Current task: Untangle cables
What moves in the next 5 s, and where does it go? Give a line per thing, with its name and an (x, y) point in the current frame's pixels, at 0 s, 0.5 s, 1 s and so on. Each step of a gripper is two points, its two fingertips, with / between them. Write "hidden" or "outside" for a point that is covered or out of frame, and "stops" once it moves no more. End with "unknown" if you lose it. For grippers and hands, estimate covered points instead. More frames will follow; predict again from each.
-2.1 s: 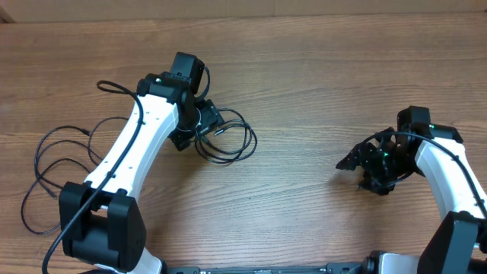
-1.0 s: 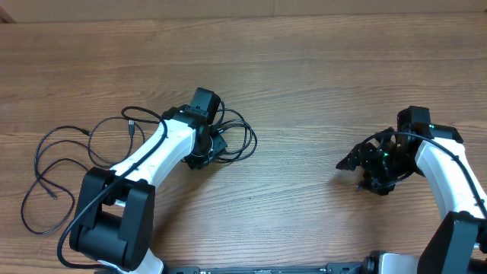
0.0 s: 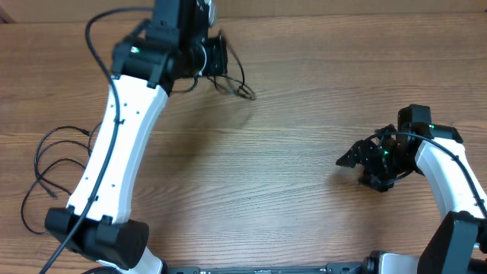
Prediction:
black cable with silver plug: (232, 76) (264, 103) (269, 103) (270, 98) (271, 97) (237, 65) (180, 67) (122, 108) (88, 141) (88, 132) (104, 119)
robot's left gripper: (226, 58)/(226, 58) (253, 68)/(254, 68) (264, 76)/(264, 76) (264, 81)/(265, 81) (279, 43)/(279, 43) (208, 14)/(208, 14) (211, 52)/(211, 52) (81, 90)/(81, 90) outside outside (49, 65)/(50, 65)
robot's right gripper: (339, 164)/(357, 180) (309, 142)/(324, 152) (295, 143)/(309, 150) (289, 119)/(300, 130) (257, 175)/(278, 184) (290, 185)/(319, 189) (289, 176)/(318, 180) (304, 175)/(333, 186) stops

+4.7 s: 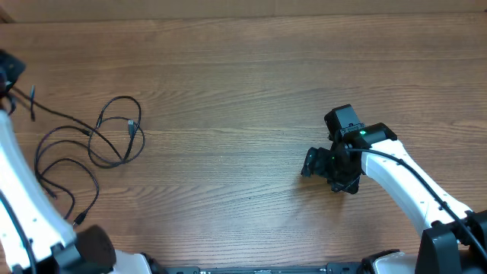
black cable with silver plug: (90, 126) (113, 114) (122, 107) (135, 131) (135, 131) (135, 132) (134, 135) (131, 143) (128, 146) (125, 149) (122, 152)
robot's left gripper: outside (77, 59)/(77, 59) (85, 59)/(85, 59) (47, 87)/(68, 71) (112, 79)/(142, 72) (125, 98)/(158, 97) (134, 114)/(134, 114) (140, 113)/(159, 112) (143, 119)/(164, 117) (157, 155)/(178, 151) (148, 190)/(171, 186)

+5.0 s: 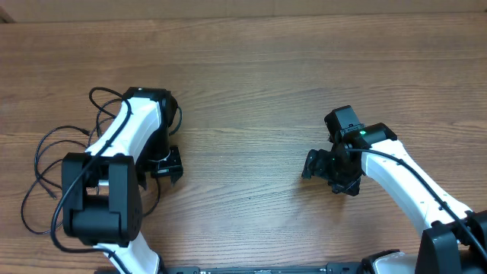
black cable with silver plug: (122, 152) (116, 155) (116, 155) (116, 155) (107, 145) (116, 148) (116, 148) (112, 145) (94, 128) (75, 111) (59, 102)
robot's left gripper: (148, 190)/(171, 186) (152, 188)/(178, 181) (149, 199)/(176, 187) (163, 192)/(171, 188) (135, 155)/(135, 155) (76, 117)/(83, 114) (71, 154)/(92, 142) (69, 173)/(89, 156) (86, 175)/(96, 167) (67, 134)/(67, 134) (13, 96)/(13, 96)

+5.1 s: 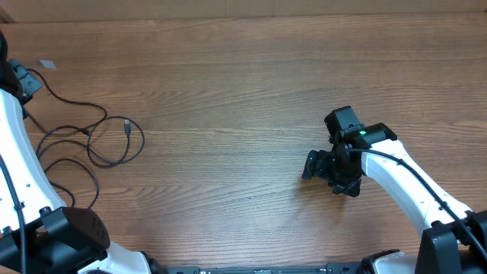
black cable with silver plug: (57, 107) (61, 128) (59, 126) stops
robot's left gripper: (10, 101)/(14, 98) (12, 111)/(36, 91) (104, 102)/(140, 89) (147, 137)/(186, 131) (150, 175)/(190, 169) (157, 177)/(197, 175) (137, 183)/(180, 182) (120, 194)/(163, 182) stops
robot's right gripper: (306, 178)/(337, 189) (306, 178)/(336, 189) (302, 171)/(336, 184) (296, 154)/(329, 165) (300, 138)/(336, 142) (329, 133)/(365, 145) (337, 133)/(374, 142) (356, 150)/(398, 154) (356, 149)/(398, 154) (356, 149)/(398, 154) (361, 145)/(405, 149)

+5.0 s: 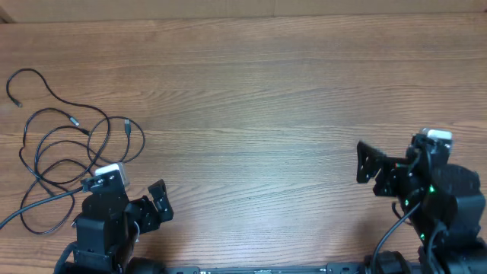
robot's right gripper: (361, 145)/(405, 149) (351, 141)/(391, 135) (341, 153)/(379, 142) (337, 155)/(373, 148) (340, 155)/(376, 152) (341, 155)/(379, 152) (337, 157)/(377, 150) stops

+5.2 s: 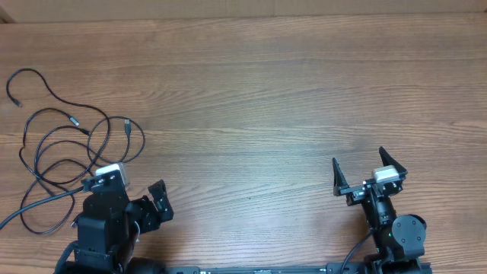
robot's left gripper: (119, 196)/(162, 183) (111, 191)/(150, 173) (124, 170)/(158, 158) (119, 155)/(158, 151) (125, 150)/(170, 154) (138, 157)/(179, 164) (145, 157)/(185, 165) stops

